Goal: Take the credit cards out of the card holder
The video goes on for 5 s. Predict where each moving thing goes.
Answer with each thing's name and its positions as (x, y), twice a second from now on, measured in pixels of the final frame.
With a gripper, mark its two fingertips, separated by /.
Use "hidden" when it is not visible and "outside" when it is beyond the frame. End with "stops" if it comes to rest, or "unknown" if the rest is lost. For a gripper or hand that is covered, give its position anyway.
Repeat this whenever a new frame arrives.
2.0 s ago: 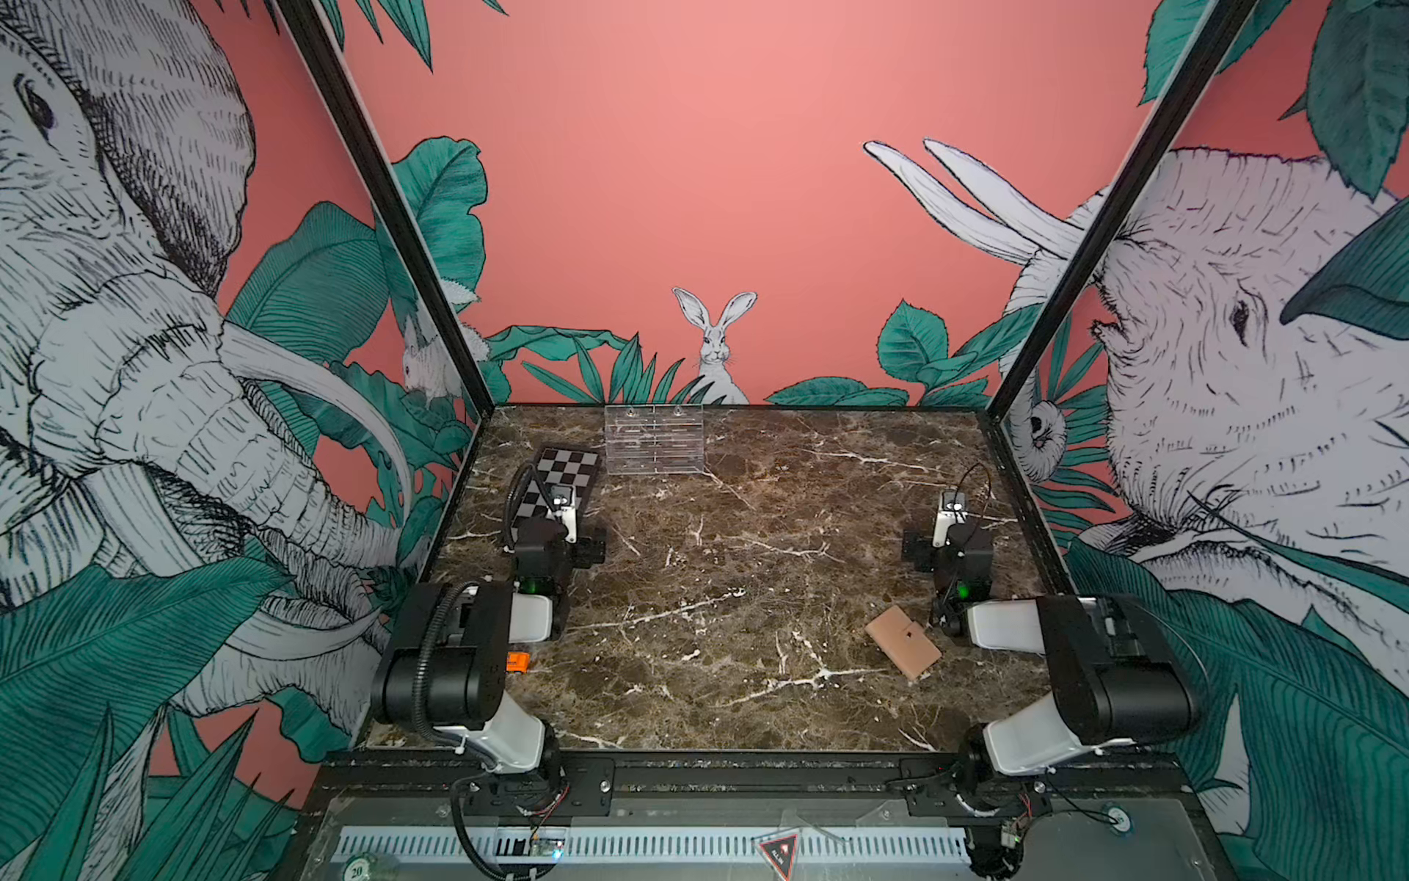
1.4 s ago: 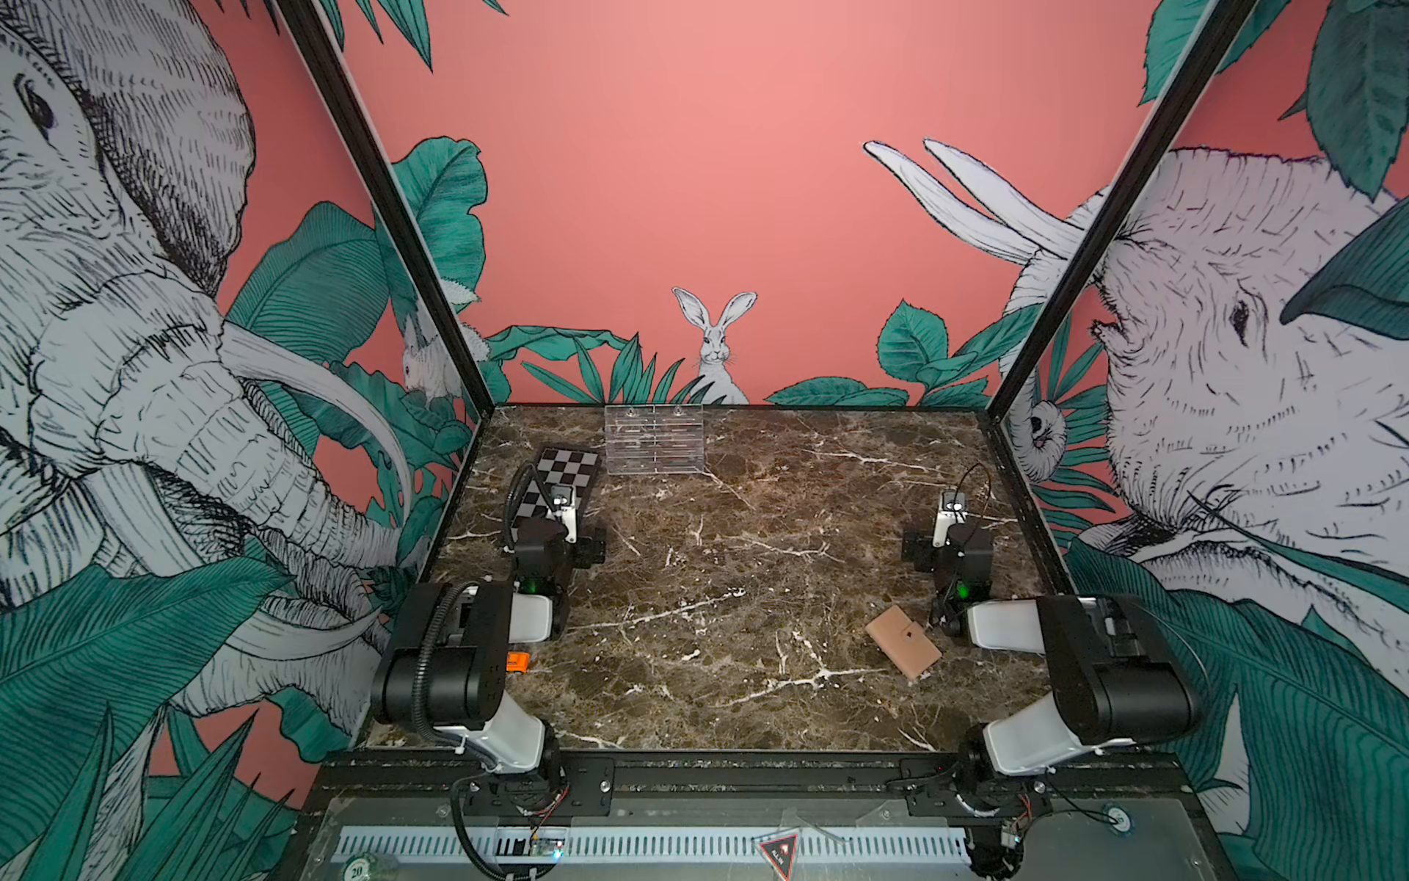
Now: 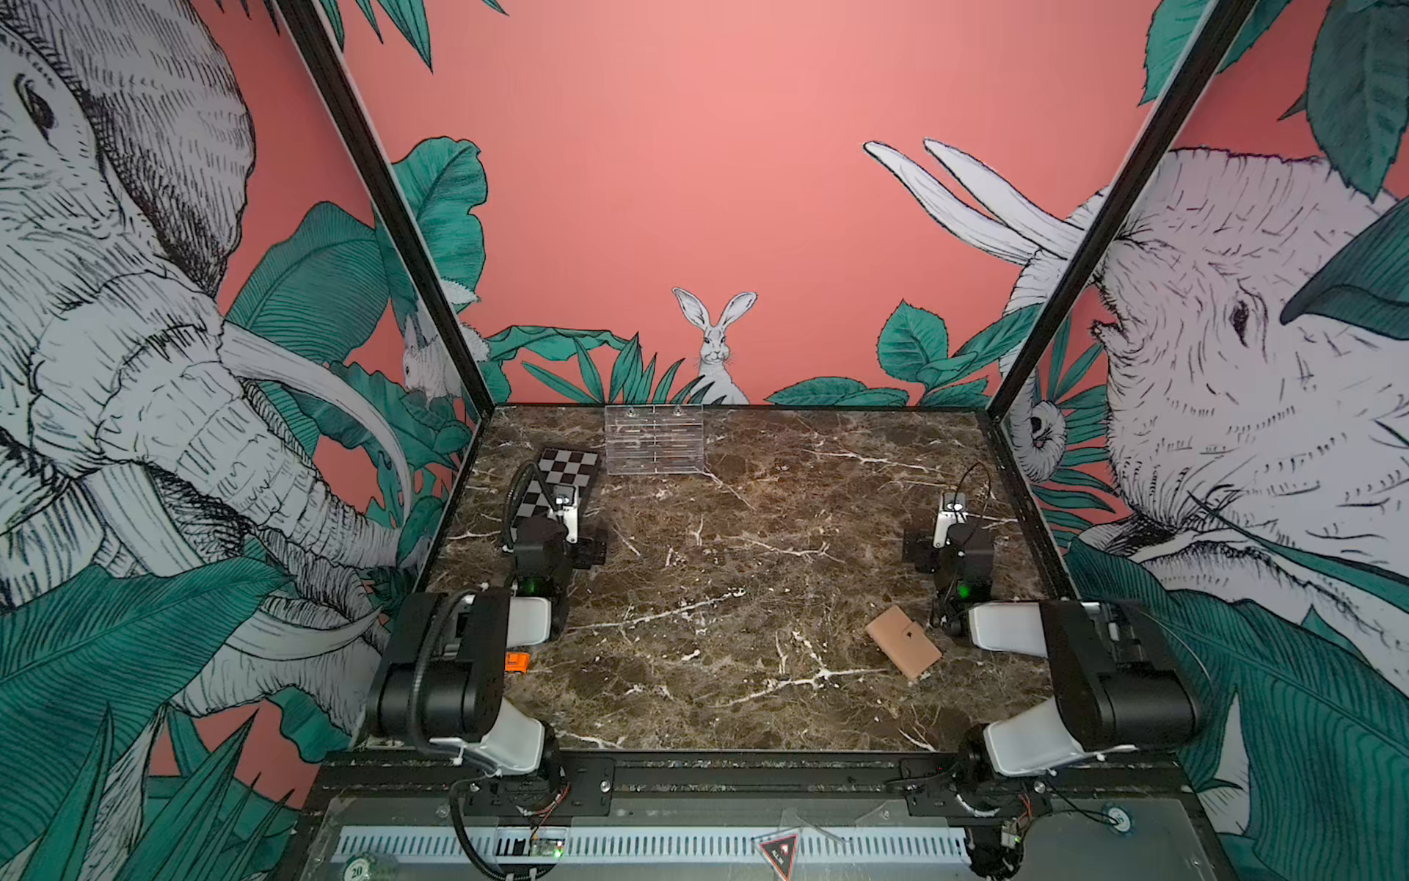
tan leather card holder: (903, 641) (903, 641) (903, 641) (903, 641) (903, 641) (903, 641) (903, 641) (898, 639) (875, 631) (860, 622) (848, 614)
robot's left gripper: (551, 514)/(602, 520) (576, 461)/(630, 467) (638, 494)/(680, 497) (685, 525)/(725, 533) (696, 532)/(736, 540) (698, 533)/(737, 540) (708, 545)/(746, 552) (717, 554)/(755, 560) (728, 556)/(765, 561) (753, 565)/(787, 566) (791, 601)/(817, 592)
robot's right gripper: (914, 524)/(967, 528) (930, 492)/(987, 503) (897, 549)/(943, 568) (901, 592)/(948, 620) (898, 608)/(945, 639) (897, 618)/(943, 649) (898, 628)/(944, 659) (888, 629)/(931, 660) (857, 623)/(893, 652) (840, 609)/(878, 634) (873, 612)/(894, 626)

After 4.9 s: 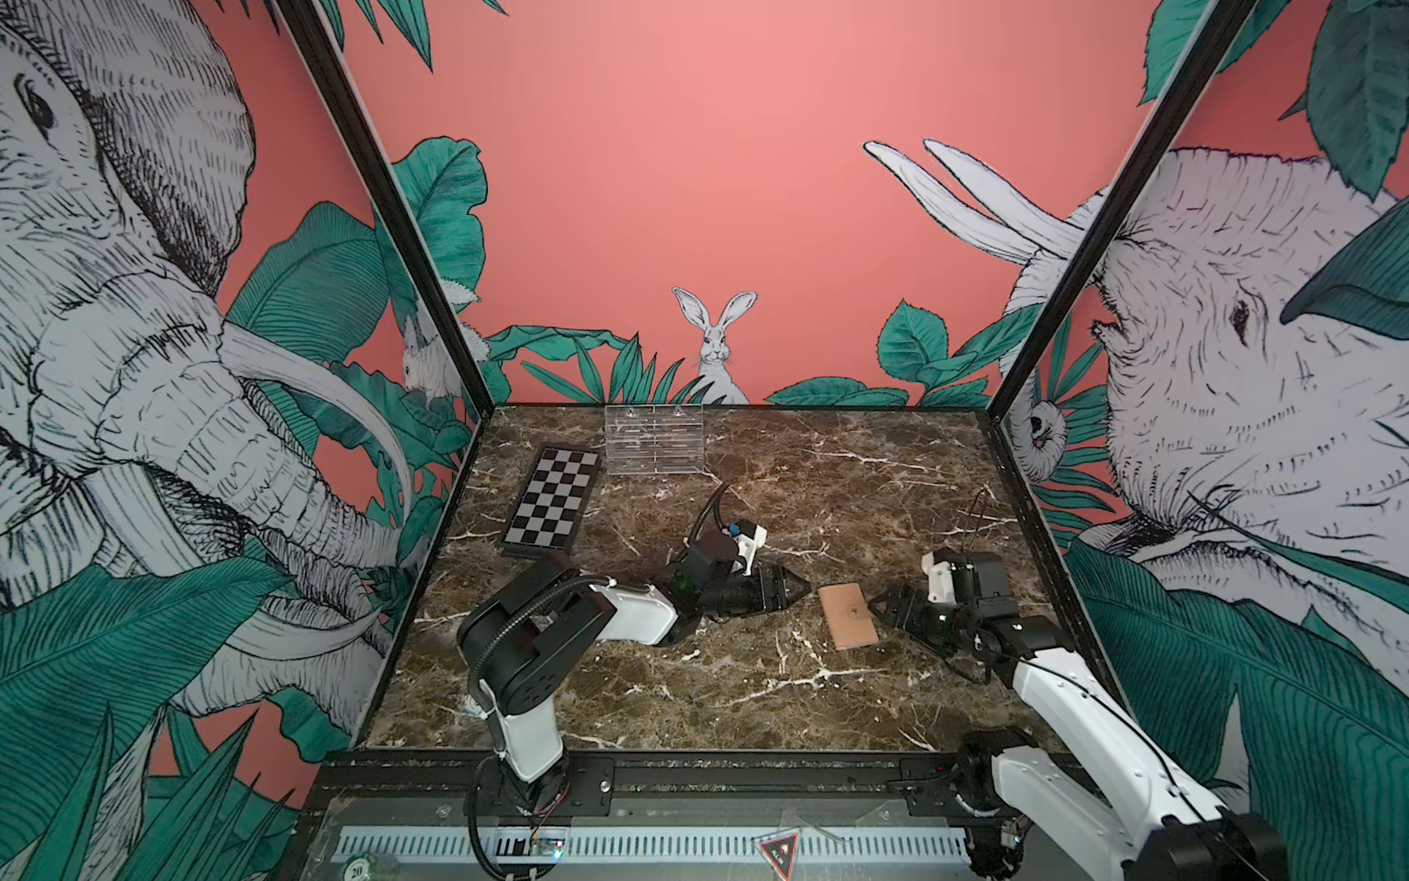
robot's left gripper: (784, 596)/(812, 589) (804, 617)/(825, 606) (810, 623)/(830, 612) (819, 620)/(836, 611) (823, 618)/(834, 612) (827, 614)/(829, 613) (825, 615)/(827, 614) (816, 620)/(818, 619) stops
robot's right gripper: (871, 605)/(900, 625) (876, 627)/(884, 632) (870, 623)/(875, 627) (863, 621)/(865, 624) (856, 620)/(858, 621) (851, 618)/(854, 619) (855, 591)/(884, 604) (824, 604)/(855, 608) (819, 602)/(845, 604) (819, 607)/(843, 608) (825, 603)/(832, 604)

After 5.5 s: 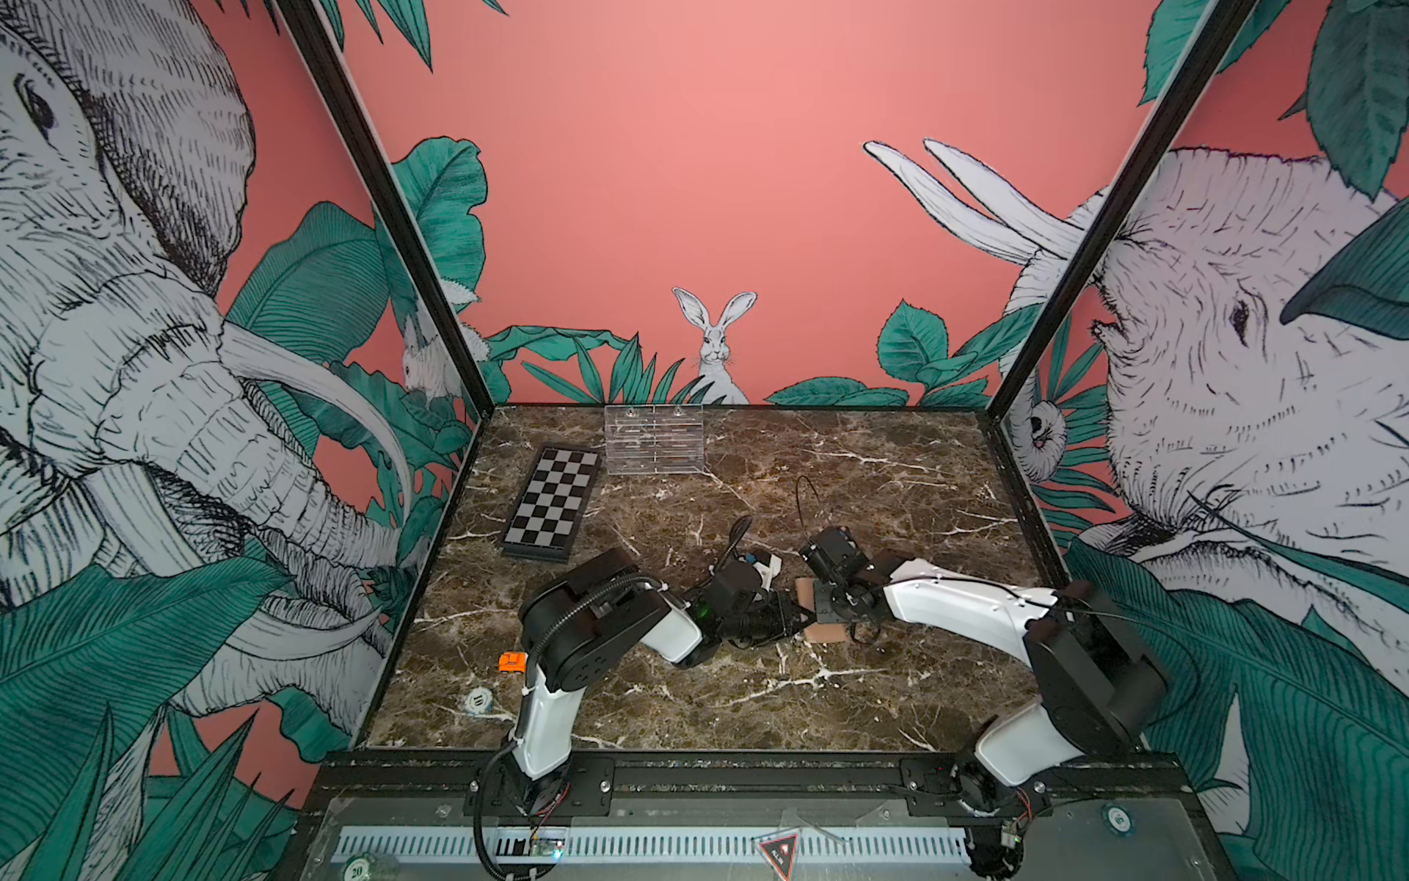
tan leather card holder: (821, 610) (819, 612) (813, 614) (810, 614) (810, 614) (808, 614) (803, 615) (798, 616) (793, 617) stops
robot's left gripper: (812, 619)/(814, 618) (809, 620)/(812, 620) (798, 624)/(806, 622) (786, 605)/(808, 602) (784, 605)/(808, 603) (785, 605)/(808, 603) (783, 605)/(807, 602) (760, 583)/(787, 579) (750, 570)/(777, 565) (763, 572)/(781, 566) (761, 594)/(771, 589)
robot's right gripper: (838, 603)/(839, 603) (849, 604)/(850, 604) (862, 613)/(863, 613) (853, 598)/(868, 601) (838, 613)/(838, 613) (830, 618)/(830, 618) (818, 607)/(824, 609) (795, 605)/(811, 611) (768, 604)/(787, 609) stops

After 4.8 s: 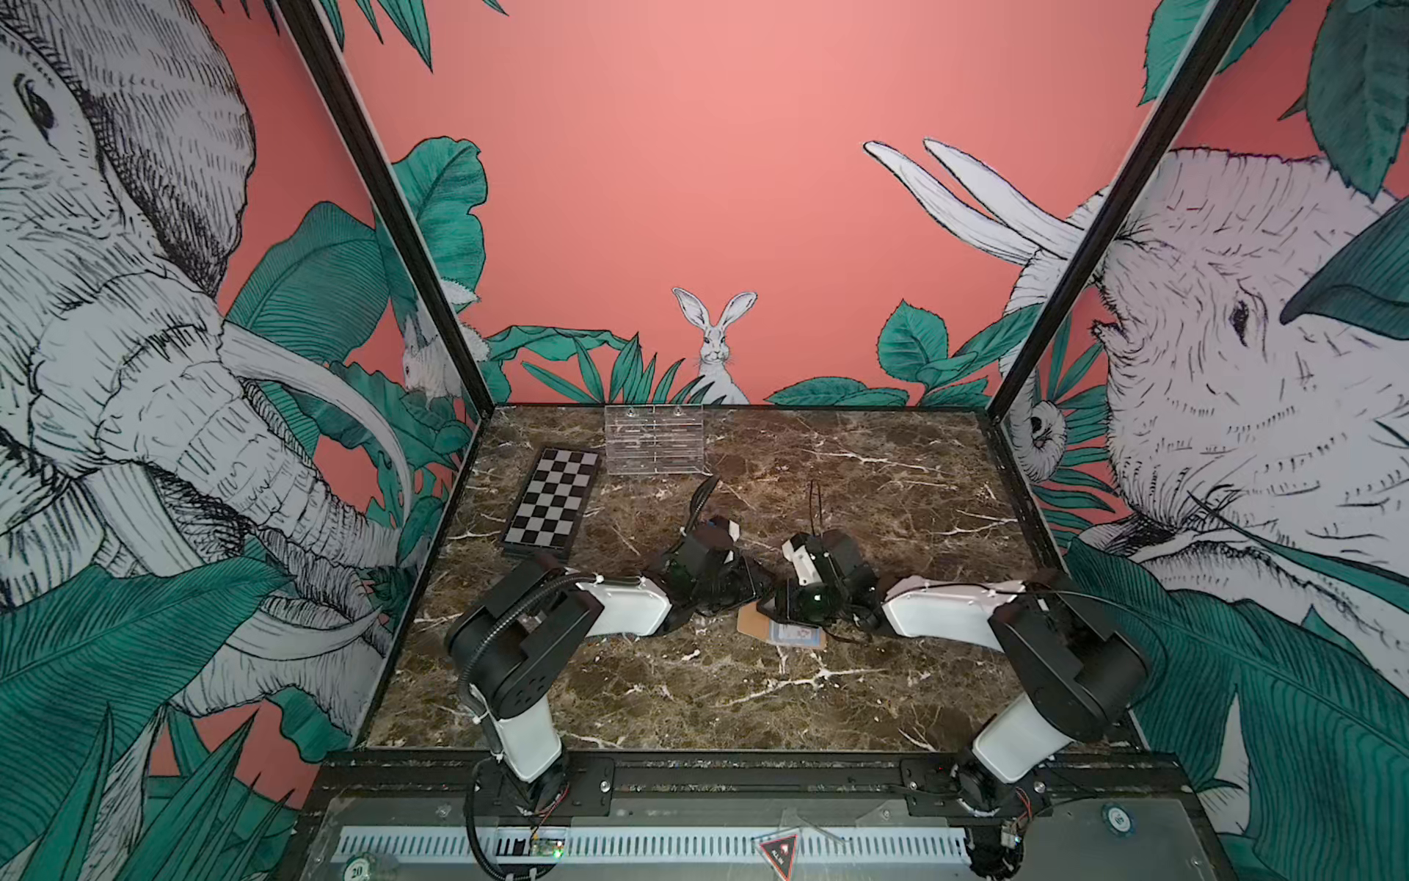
tan leather card holder: (784, 617) (783, 617) (778, 616) (775, 614) (775, 614) (774, 614) (768, 614) (754, 617) (734, 621) (709, 628) (704, 629)
robot's left gripper: (765, 585)/(777, 580) (758, 599)/(768, 594) (757, 601)/(767, 596) (758, 600)/(768, 596) (759, 600)/(768, 596) (757, 599)/(765, 596) (757, 598)/(765, 595) (719, 594)/(742, 582) (695, 574)/(720, 560) (660, 587)/(687, 569) (645, 624)/(669, 604)
robot's right gripper: (758, 609)/(772, 612) (785, 609)/(806, 613) (802, 612)/(823, 619) (800, 608)/(821, 614) (798, 613)/(819, 619) (792, 609)/(812, 615) (772, 601)/(787, 608) (740, 590)/(755, 596) (738, 608)/(755, 614) (678, 602)/(695, 604) (669, 636)/(688, 635)

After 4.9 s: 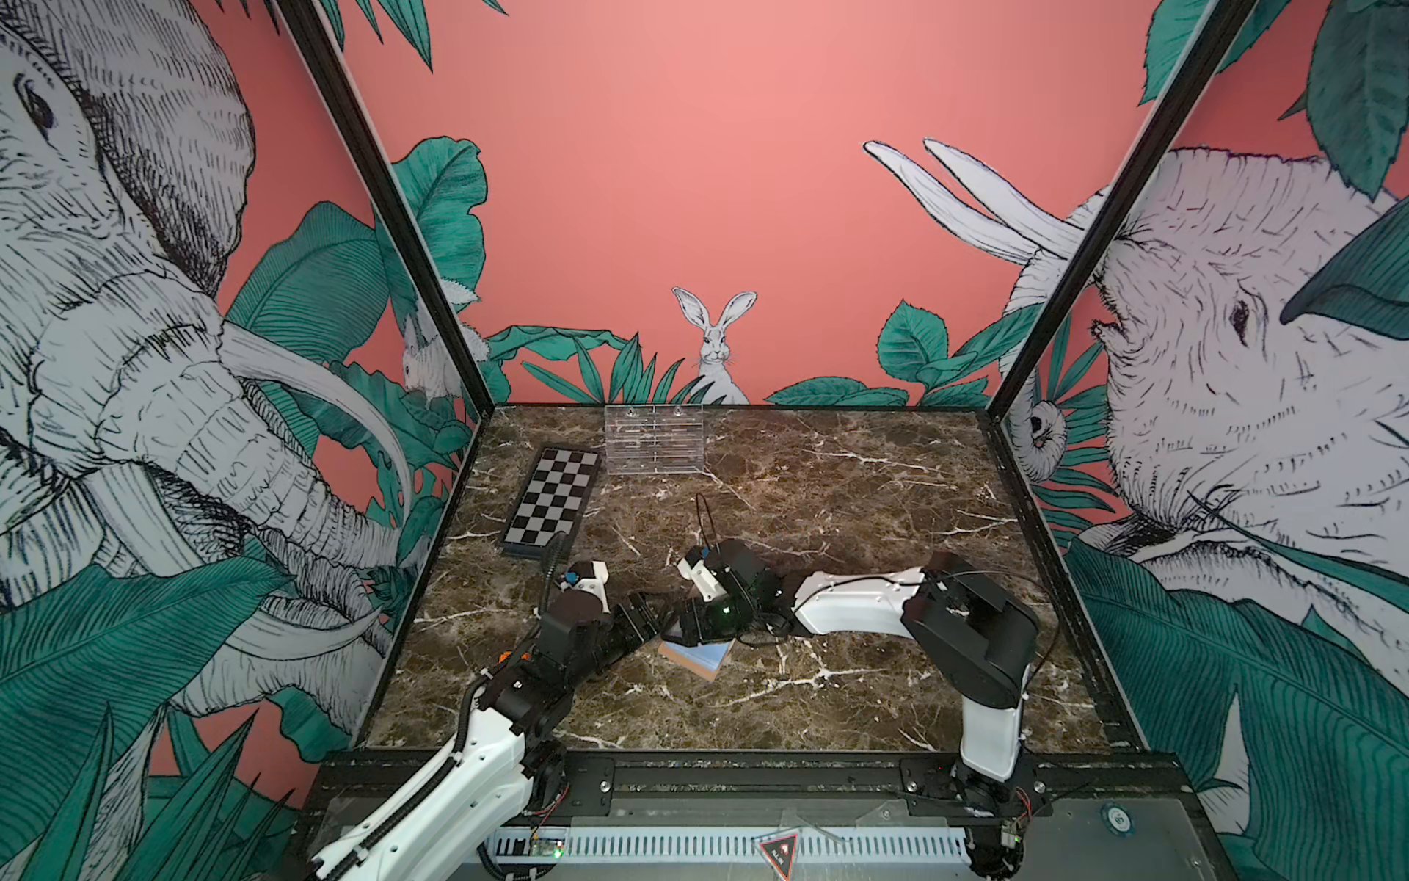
tan leather card holder: (702, 630) (706, 626) (705, 627) (713, 619) (729, 615) stops
robot's left gripper: (644, 617)/(669, 598) (655, 650)/(678, 628) (665, 667)/(688, 644) (680, 647)/(701, 628) (696, 616)/(709, 605) (695, 618)/(708, 607) (700, 609)/(709, 601) stops
robot's right gripper: (664, 636)/(684, 635) (697, 616)/(718, 615) (715, 624)/(735, 623) (712, 629)/(731, 629) (718, 628)/(736, 628) (732, 614)/(750, 615) (730, 617)/(744, 618) (729, 617)/(744, 618) (722, 612)/(759, 613) (706, 614)/(752, 609) (711, 618)/(756, 613)

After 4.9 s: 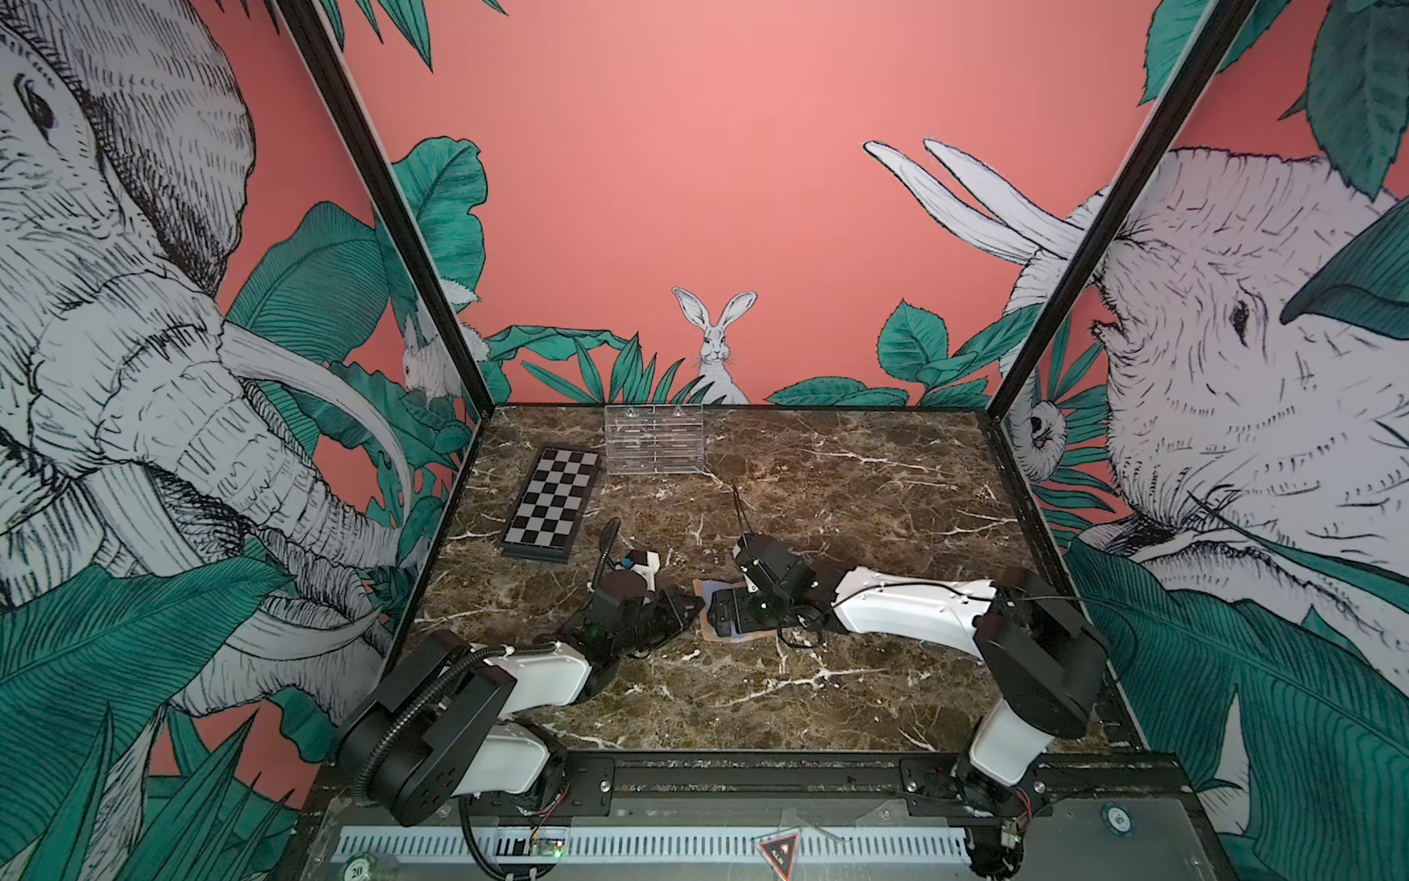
robot's right gripper: (710, 617)/(756, 612) (712, 619)/(758, 614) (715, 618)/(761, 614) (719, 615)/(764, 612) (723, 613)/(767, 611) (761, 602)/(809, 601) (725, 600)/(773, 590) (717, 618)/(764, 605) (714, 620)/(761, 608) (715, 620)/(761, 607) (727, 618)/(773, 605)

